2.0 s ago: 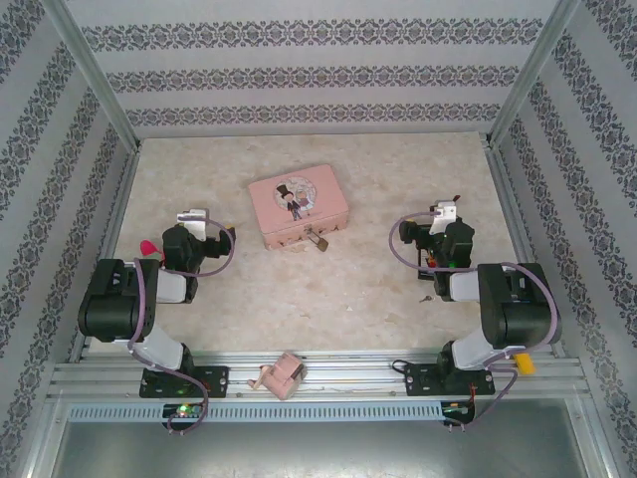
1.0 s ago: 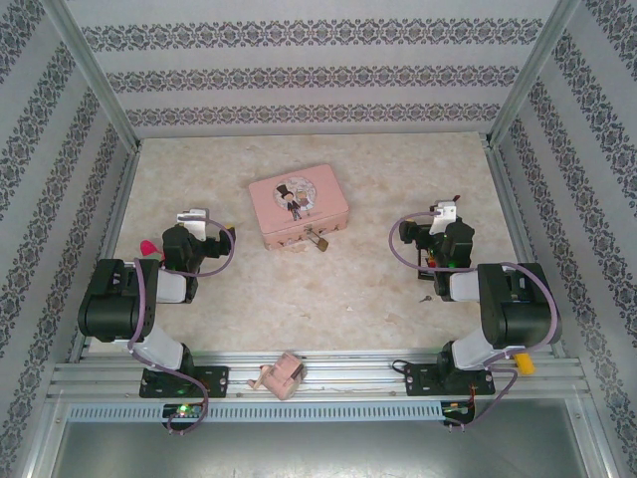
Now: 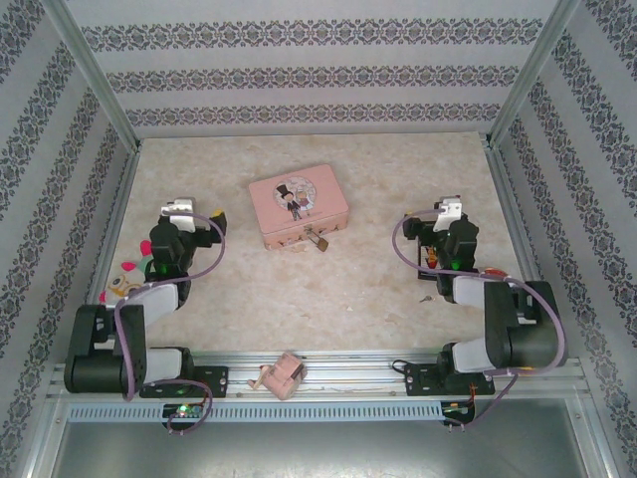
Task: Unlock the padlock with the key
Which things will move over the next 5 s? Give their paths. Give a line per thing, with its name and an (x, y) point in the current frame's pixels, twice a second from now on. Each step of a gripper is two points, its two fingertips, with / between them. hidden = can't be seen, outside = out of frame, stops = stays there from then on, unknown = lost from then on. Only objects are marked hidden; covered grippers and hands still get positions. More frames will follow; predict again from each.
small metal key: (426, 299) (426, 299) (426, 299) (426, 299) (426, 299) (426, 299) (425, 299) (418, 291) (404, 272) (369, 247) (347, 234)
robot's left gripper: (183, 210)/(217, 211) (177, 208)/(210, 202) (205, 226)/(238, 221) (204, 229)/(236, 221) (205, 230)/(237, 222) (205, 228)/(237, 220) (205, 228)/(237, 220) (205, 228)/(237, 220) (205, 223)/(238, 215) (230, 213)/(259, 206) (292, 229)/(314, 228)
robot's right gripper: (412, 212)/(445, 212) (432, 201)/(467, 209) (442, 236)/(474, 251) (432, 285)/(448, 295) (426, 293)/(435, 301) (426, 291)/(433, 297) (426, 292)/(432, 298) (428, 295)/(429, 296) (418, 277)/(418, 277) (374, 240)/(374, 241) (349, 228)/(349, 228)

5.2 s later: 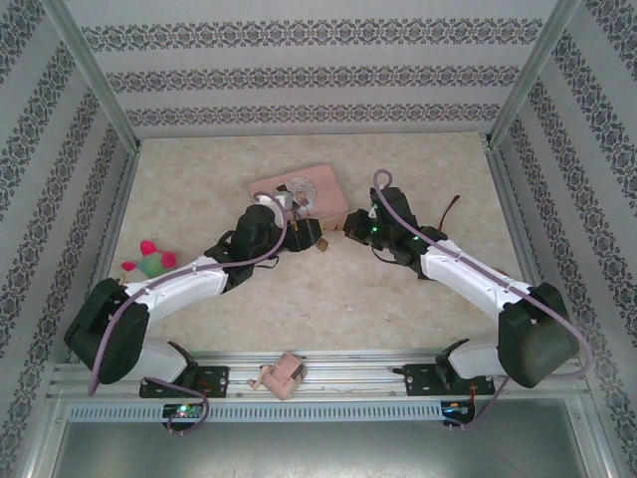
robot's left gripper: (304, 227)/(321, 226) (319, 229)/(329, 228) (322, 225)/(332, 225) (321, 222)/(333, 221) (325, 224)/(334, 223) (328, 225)/(336, 224) (333, 224)/(334, 224) (325, 223)/(325, 223) (315, 208)/(316, 208) (315, 223)/(315, 223) (318, 228)/(318, 227)
robot's right gripper: (346, 224)/(346, 224) (341, 220)/(341, 220) (340, 220)/(340, 220) (340, 220)/(340, 220) (340, 220)/(340, 220) (340, 220)/(340, 220) (340, 221)/(341, 221) (343, 220)/(348, 222) (337, 238)/(347, 231) (322, 237)/(336, 224) (315, 232)/(325, 221)

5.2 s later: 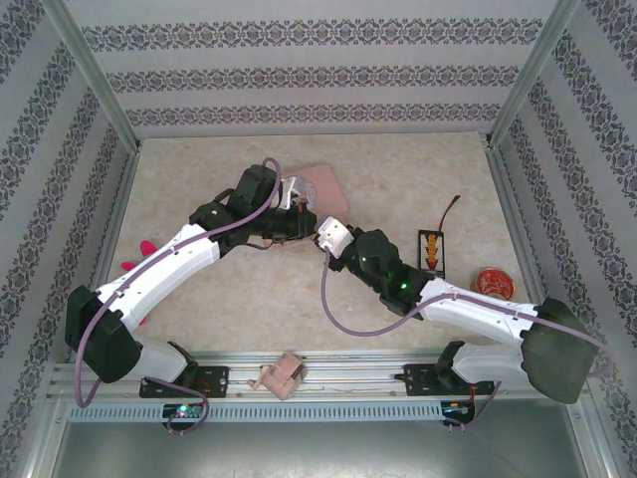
small metal key: hidden hidden hidden (317, 223) hidden hidden hidden (310, 212) (308, 205) (307, 201) (306, 200)
robot's left gripper: (318, 227)/(319, 227) (313, 225)/(322, 222) (287, 211)/(307, 210) (311, 215)/(323, 227) (313, 212)/(319, 220) (317, 220)/(320, 226) (320, 221)/(320, 221) (308, 202)/(308, 202) (307, 197)/(307, 197) (308, 195)/(308, 195) (306, 189)/(306, 189)
robot's right gripper: (317, 230)/(322, 225) (318, 229)/(318, 229) (331, 221)/(331, 221) (313, 232)/(313, 232) (309, 237)/(309, 237) (309, 236)/(309, 236) (309, 235)/(309, 234) (313, 220)/(314, 216) (311, 206)/(312, 203) stops

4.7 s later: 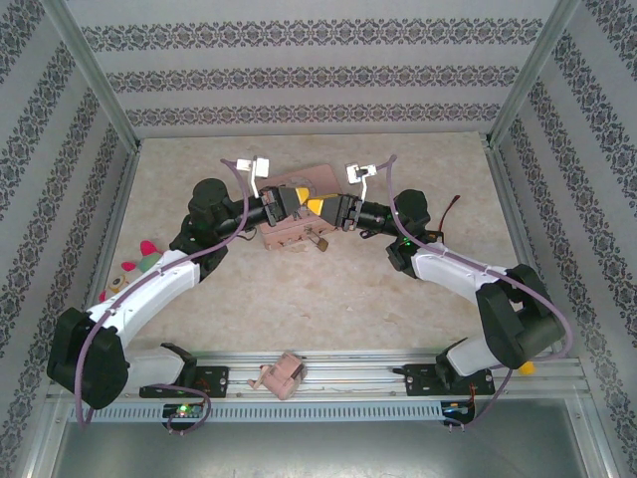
small metal key: (307, 200) (306, 199) (304, 198) (303, 196) (312, 197) (335, 204) (359, 214) (383, 223) (389, 219) (388, 216) (387, 214)
robot's left gripper: (307, 192)/(307, 192) (306, 190)/(306, 190) (306, 188)/(306, 189) (304, 185)/(304, 185) (294, 183)/(305, 183) (269, 192)/(292, 188) (288, 235)/(324, 232) (293, 246)/(327, 239) (297, 246)/(330, 240) (291, 243)/(322, 239) (291, 251)/(317, 251)
robot's right gripper: (309, 203)/(309, 203) (309, 202)/(308, 201) (306, 200)/(306, 199) (306, 199)/(306, 199) (308, 198)/(308, 198) (341, 211)/(341, 211) (373, 231)/(373, 231) (384, 230)/(384, 230) (391, 227)/(391, 227) (388, 223)/(388, 223) (388, 220)/(388, 221)

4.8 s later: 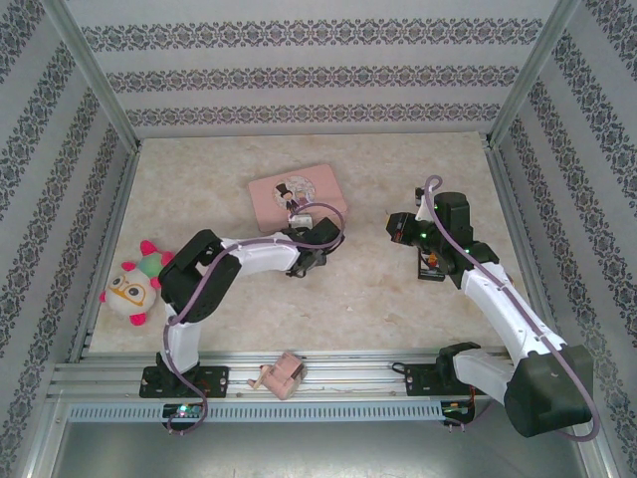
small metal key: (387, 214) (386, 215) (384, 215) (384, 212) (384, 211) (384, 211) (384, 212) (384, 212) (371, 228) (355, 247) (342, 263)
robot's left gripper: (287, 253)/(312, 251) (300, 244)/(320, 245) (300, 244)/(317, 244) (301, 243)/(315, 243) (301, 244)/(313, 243) (301, 244)/(314, 243) (301, 246)/(315, 246) (302, 246)/(311, 245) (312, 248)/(321, 246) (322, 249)/(330, 246) (325, 248)/(333, 244)
robot's right gripper: (388, 221)/(388, 221) (387, 220)/(387, 221) (385, 222)/(385, 222) (384, 220)/(384, 220) (384, 219)/(384, 219) (384, 218)/(384, 218) (384, 218)/(384, 218) (384, 218)/(384, 218) (370, 247)/(370, 247) (354, 258)/(354, 258) (343, 271)/(343, 271)

